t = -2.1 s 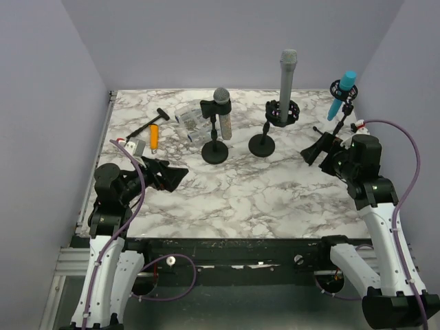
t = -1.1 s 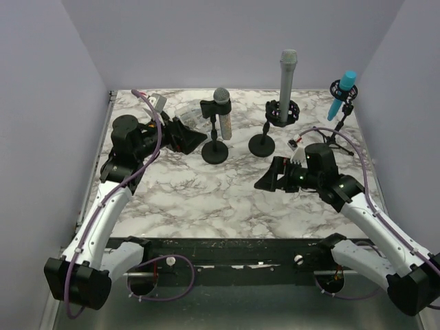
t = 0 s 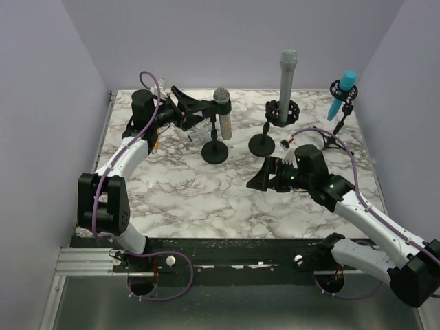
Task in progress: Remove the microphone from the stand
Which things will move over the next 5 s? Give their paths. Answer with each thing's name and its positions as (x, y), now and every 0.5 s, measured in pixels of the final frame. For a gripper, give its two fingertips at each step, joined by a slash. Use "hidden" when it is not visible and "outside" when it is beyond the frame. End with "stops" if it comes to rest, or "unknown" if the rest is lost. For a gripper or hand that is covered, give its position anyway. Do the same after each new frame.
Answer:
glittery rhinestone microphone: (223, 113) (227, 114) (221, 122) (223, 151) (221, 155) (220, 154) stops
black round-base stand with clip: (215, 133) (217, 133) (210, 142) (212, 172) stops
robot's left gripper: (203, 116)/(207, 104) (210, 112)/(211, 107) (209, 125)/(209, 119) (209, 153)/(209, 148) (207, 165)/(206, 156) (190, 166)/(197, 160) (178, 162)/(193, 168) (187, 151)/(203, 165) (195, 149)/(210, 163) (197, 145)/(214, 158) (204, 148)/(212, 154)
robot's right gripper: (248, 184)/(264, 185) (238, 199)/(254, 198) (232, 190)/(249, 185) (220, 184)/(240, 174) (207, 170)/(233, 157) (204, 150)/(230, 137) (203, 139)/(226, 128) (205, 141)/(223, 131) stops

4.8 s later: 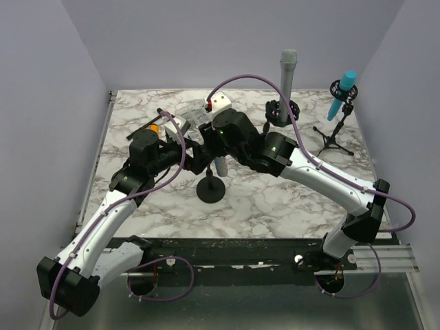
glittery rhinestone microphone: (219, 153) (218, 149) (217, 117) (263, 109) (268, 157) (263, 186) (252, 198) (224, 214) (214, 211) (210, 201) (167, 195)
black round-base stand with clip: (210, 175) (212, 173) (212, 171) (212, 168) (216, 149) stops
robot's left gripper: (198, 143)/(214, 155) (203, 150)/(208, 155) (204, 149)/(210, 155) (205, 147)/(212, 154) (207, 127)/(216, 132) (212, 121)/(222, 126) (195, 127)/(215, 138) (212, 194)/(220, 204) (220, 202)/(225, 208) (215, 194)/(219, 197) (161, 183)/(166, 178)
robot's right gripper: (207, 142)/(221, 134) (206, 139)/(221, 131) (207, 98)/(225, 91) (260, 87)/(280, 82) (264, 146)/(281, 140) (261, 168)/(275, 164) (251, 179)/(264, 174) (221, 190)/(233, 186) (214, 189)/(225, 186) (218, 181)/(238, 177) (237, 174)/(259, 173)

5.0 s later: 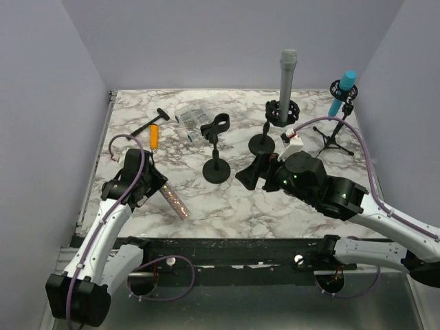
glittery rhinestone microphone: (167, 195) (139, 211) stops
robot's left gripper: (160, 184)/(165, 179) (131, 211)/(131, 204) (132, 213)/(132, 205) (131, 217)/(132, 194) (137, 197)/(148, 177) (189, 145)/(198, 140) (203, 140)/(211, 129) (210, 137)/(215, 124) (214, 133)/(216, 126) (213, 135)/(216, 130) (214, 136)/(217, 131)
robot's right gripper: (237, 174)/(259, 173) (236, 179)/(258, 178) (237, 180)/(259, 179) (240, 181)/(263, 179) (240, 170)/(266, 166) (241, 166)/(267, 163) (246, 165)/(271, 163) (252, 168)/(275, 166) (252, 169)/(276, 168) (251, 171)/(275, 170) (251, 173)/(275, 173)

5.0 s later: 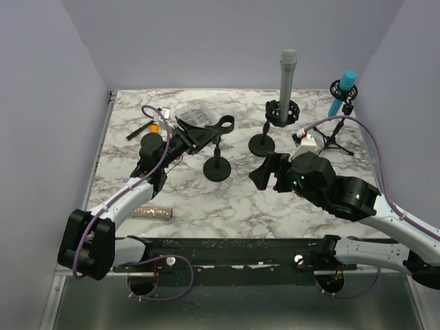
black round-base stand with clip: (218, 149) (218, 153) (213, 149) (211, 146) stops
plain silver microphone: (287, 85) (287, 85) (287, 85) (287, 85) (287, 85) (287, 85) (287, 85) (286, 81) (282, 83) (265, 122) (248, 173)
robot's left gripper: (214, 136)/(217, 131) (214, 144)/(218, 139) (207, 138)/(210, 133) (204, 135)/(208, 129) (192, 147)/(202, 137) (190, 147)/(202, 140) (199, 172)/(210, 175) (203, 183)/(213, 188) (210, 187)/(219, 193) (214, 181)/(221, 187) (225, 175)/(232, 177)
robot's right gripper: (251, 173)/(275, 173) (251, 175)/(275, 175) (250, 177)/(274, 177) (253, 172)/(279, 171) (269, 125)/(298, 126) (275, 91)/(304, 94) (274, 87)/(295, 87) (277, 91)/(288, 90) (287, 57)/(299, 56) (256, 126)/(262, 123) (241, 179)/(245, 176)

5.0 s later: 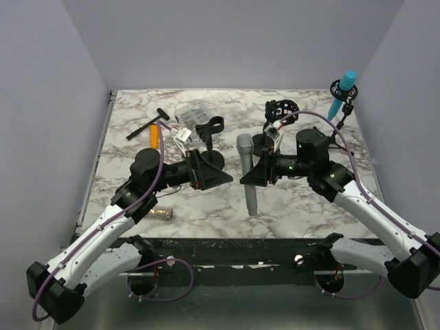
plain silver microphone: (248, 174) (243, 181) (244, 185) (231, 186) (180, 177) (157, 182) (151, 187) (146, 188) stops
robot's left gripper: (225, 175)/(232, 177) (238, 176)/(244, 176) (243, 172)/(246, 172) (233, 172)/(236, 172) (167, 169)/(172, 165) (148, 180)/(150, 174) (142, 186)/(143, 181) (135, 192)/(136, 180) (133, 193)/(137, 171) (131, 178)/(138, 155) (165, 164)/(183, 153)
robot's right gripper: (241, 180)/(245, 177) (237, 188)/(239, 185) (236, 193)/(239, 189) (239, 187)/(250, 178) (257, 173)/(277, 170) (260, 173)/(281, 172) (264, 174)/(284, 174) (263, 174)/(283, 175) (269, 165)/(291, 166) (260, 149)/(285, 151) (277, 114)/(301, 121)

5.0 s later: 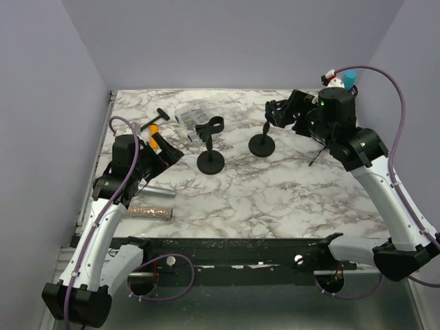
robot's left gripper: (165, 165)/(182, 153) (211, 118)/(224, 117) (256, 90)/(268, 86) (266, 97)/(277, 93) (269, 104)/(276, 101) (270, 102)/(274, 101) (265, 117)/(270, 116) (258, 112)/(273, 108) (244, 96)/(260, 96) (215, 138)/(231, 147) (209, 139)/(226, 149)
robot's right gripper: (276, 115)/(301, 122) (283, 122)/(307, 129) (297, 131)/(322, 137) (300, 138)/(325, 143) (300, 141)/(324, 146) (299, 143)/(324, 148) (299, 143)/(323, 148) (298, 143)/(323, 148) (305, 137)/(331, 144) (306, 124)/(334, 133) (328, 125)/(348, 139)

